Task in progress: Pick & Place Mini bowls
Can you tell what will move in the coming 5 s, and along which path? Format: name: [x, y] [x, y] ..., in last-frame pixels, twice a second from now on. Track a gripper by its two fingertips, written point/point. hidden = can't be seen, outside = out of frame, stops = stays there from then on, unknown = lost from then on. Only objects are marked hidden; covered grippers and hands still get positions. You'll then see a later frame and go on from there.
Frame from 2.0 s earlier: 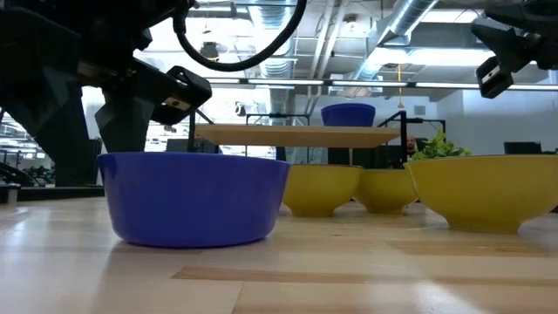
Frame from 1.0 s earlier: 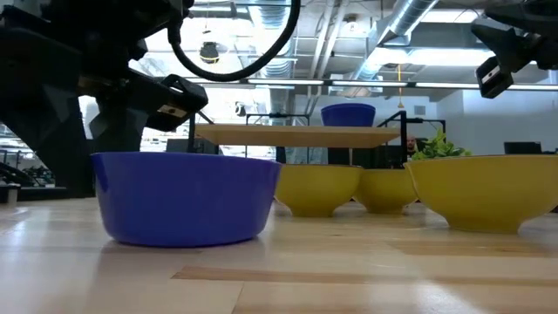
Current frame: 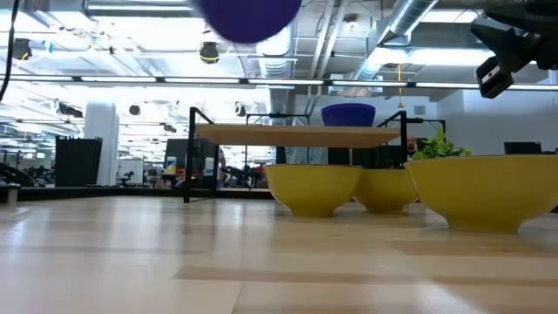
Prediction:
blue bowl: [248, 0] hidden hidden hidden hidden hidden [276, 0] [279, 28] [284, 74] [327, 68] [339, 74]
robot's left gripper: outside outside outside outside outside outside outside [273, 49]/[273, 49] [286, 69]/[286, 69] [329, 58]/[329, 59] [339, 67]/[339, 68]

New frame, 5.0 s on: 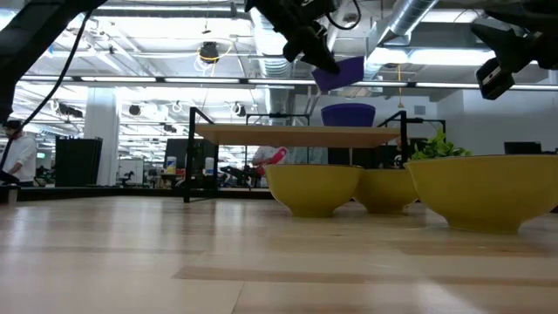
blue bowl: [339, 74] [340, 84] [343, 89] [344, 91] [344, 99] [345, 105] [346, 112] stops
robot's left gripper: [339, 67]/[339, 68] [342, 84]/[342, 84] [344, 84]/[344, 84] [348, 78]/[348, 79] [346, 92]/[345, 93] [349, 82]/[348, 84] [348, 45]/[349, 46] [302, 22]/[303, 14] [228, 65]/[229, 54] [212, 92]/[213, 82] [189, 95]/[190, 86]
robot's right gripper: [484, 14]/[472, 27] [484, 14]/[473, 27] [485, 14]/[473, 28] [485, 14]/[473, 28] [485, 14]/[473, 27] [485, 13]/[473, 27] [485, 13]/[474, 27] [486, 10]/[474, 25] outside/[475, 14] outside outside/[440, 1]

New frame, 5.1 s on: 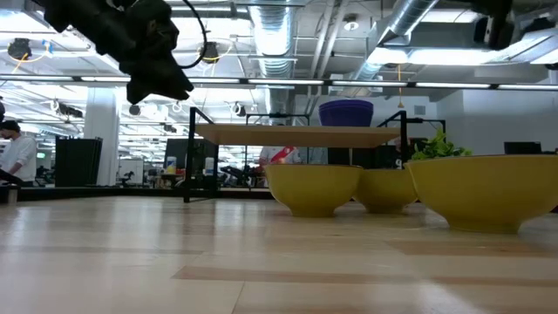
yellow bowl: [385, 190] [385, 190] [385, 190] [385, 190] [385, 190] [385, 190] [385, 190] [385, 190] [386, 189] [374, 146] [342, 48]
robot's left gripper: [187, 97]/[189, 88] [187, 101]/[188, 93] [188, 100]/[189, 92] [188, 99]/[190, 91] [189, 99]/[190, 91] [189, 99]/[190, 91] [189, 99]/[190, 91] [189, 99]/[190, 91] [189, 99]/[190, 91] [191, 97]/[190, 91] [209, 69]/[207, 65]
robot's right gripper: outside [433, 78]/[440, 86] [424, 122]/[434, 128] [416, 152]/[439, 160] [410, 167]/[431, 174] [407, 166]/[429, 173] [404, 185]/[428, 191] [408, 196]/[428, 201] [412, 197]/[419, 199] [401, 166]/[401, 166] [358, 75]/[358, 75]

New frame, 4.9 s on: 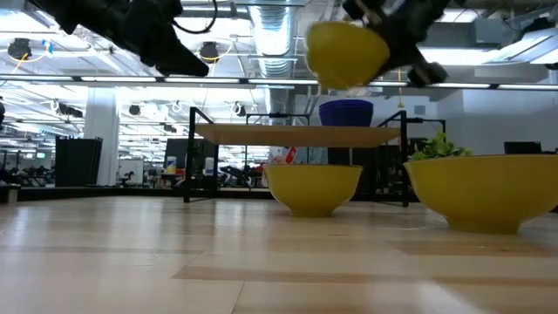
yellow bowl: [346, 55] [311, 23] [274, 14] [273, 24] [277, 36] [283, 32] [289, 33] [281, 39] [286, 38] [280, 31] [276, 36]
robot's left gripper: [208, 72]/[205, 68] [213, 61]/[211, 58] [214, 56]/[211, 56] [215, 57]/[212, 57] [224, 14]/[223, 20] [233, 3]/[232, 13] outside/[233, 8] outside/[231, 5] outside/[223, 6] outside/[223, 12] [230, 11]/[222, 22]
robot's right gripper: [363, 84]/[363, 85] [322, 42]/[322, 42] [292, 36]/[293, 36] [293, 53]/[293, 53] [294, 56]/[295, 56] [299, 51]/[299, 51] [312, 52]/[312, 53] [304, 69]/[304, 69] [310, 69]/[310, 69] [304, 64]/[304, 64] [299, 67]/[299, 67]

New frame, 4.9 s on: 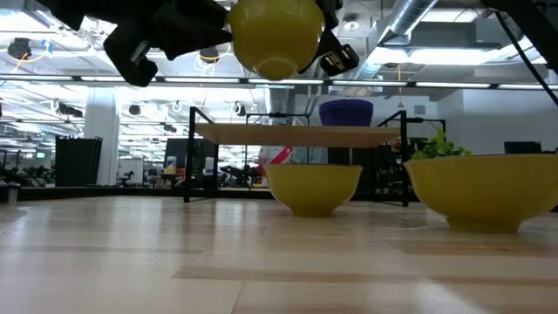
yellow bowl: [276, 35] [276, 39] [276, 47] [268, 57] [265, 63] [266, 59] [267, 58] [265, 66] [260, 73] [258, 70] [270, 65]
robot's left gripper: [231, 12]/[223, 24] [232, 19]/[224, 29] [232, 35]/[225, 41] [223, 49]/[222, 50] [224, 59]/[223, 59] [226, 57]/[226, 58] [226, 56]/[225, 57] [224, 62]/[223, 62] [227, 71]/[226, 72] [235, 67]/[235, 67] [260, 66]/[260, 66]
robot's right gripper: [300, 66]/[301, 67] [300, 70]/[300, 70] [301, 74]/[301, 75] [291, 79]/[292, 80] [282, 79]/[288, 84] [277, 69]/[287, 79] [278, 60]/[293, 75] [286, 57]/[299, 70] [307, 39]/[319, 52] [329, 26]/[336, 34] [343, 32]/[350, 34]

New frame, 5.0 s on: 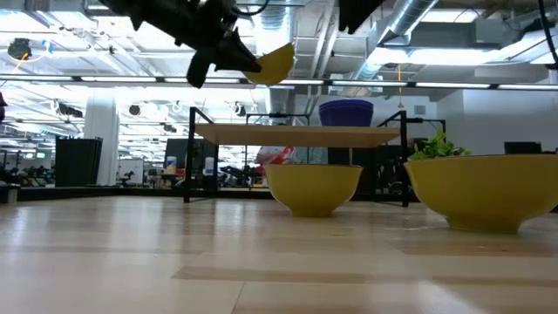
yellow bowl: [270, 65] [272, 88] [269, 94] [267, 100] [265, 104] [265, 107] [265, 111] stops
robot's left gripper: [260, 66]/[260, 66] [266, 86]/[266, 87] [262, 98]/[262, 98] [258, 101]/[258, 101] [259, 100]/[259, 100] [260, 106]/[260, 106] stops
robot's right gripper: [343, 32]/[350, 34] [362, 39]/[370, 45] [381, 31]/[386, 42] [386, 46]/[393, 55] [404, 35]/[408, 46] [403, 47]/[404, 62] stops

